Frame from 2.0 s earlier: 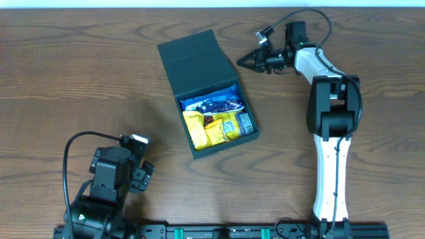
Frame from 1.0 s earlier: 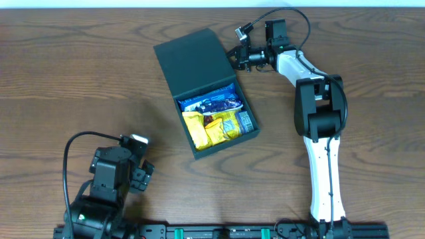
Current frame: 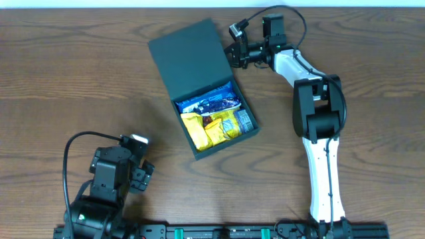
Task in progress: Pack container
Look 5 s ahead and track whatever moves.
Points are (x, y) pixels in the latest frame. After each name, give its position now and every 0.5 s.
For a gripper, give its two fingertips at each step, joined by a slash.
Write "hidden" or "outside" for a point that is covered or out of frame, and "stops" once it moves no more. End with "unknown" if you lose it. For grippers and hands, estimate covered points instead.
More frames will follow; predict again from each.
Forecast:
dark green hinged box: (203, 88) (199, 87) (202, 96) (212, 117) (212, 118) (212, 118) (212, 118) (211, 117) (210, 113) (207, 107) (209, 101)
robot's right gripper: (215, 58)/(215, 58) (211, 47)/(211, 47) (206, 41)/(206, 41) (200, 37)/(200, 37) (205, 34)/(205, 34) (242, 117)/(242, 117) (219, 149)/(219, 149) (203, 168)/(203, 168) (189, 153)/(189, 153) (188, 138)/(188, 138) (195, 131)/(195, 131)

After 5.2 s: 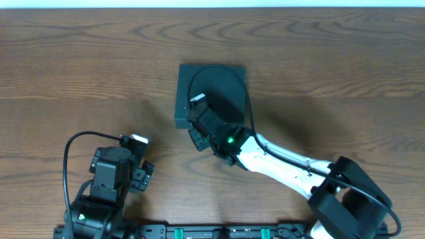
dark green hinged box: (211, 97) (212, 92) (214, 88) stops
robot's right gripper: (200, 126)/(200, 126) (204, 121)/(204, 121) (208, 115)/(208, 115) (213, 109)/(213, 109) (261, 91)/(261, 91) (305, 92)/(305, 92) (323, 111)/(323, 111) (324, 118)/(324, 118) (335, 120)/(336, 120) (332, 127)/(333, 127) (297, 135)/(332, 127)

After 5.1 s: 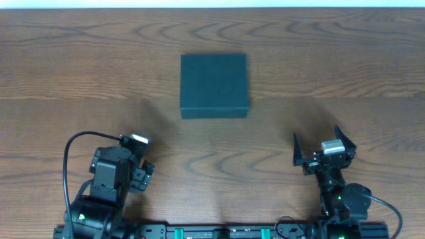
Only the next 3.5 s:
robot's left gripper: (111, 149)/(143, 161) (111, 149)/(143, 161) (104, 129)/(143, 138) (96, 107)/(143, 115) (93, 123)/(138, 125) (105, 123)/(142, 130) (104, 131)/(139, 133) (104, 132)/(139, 133)

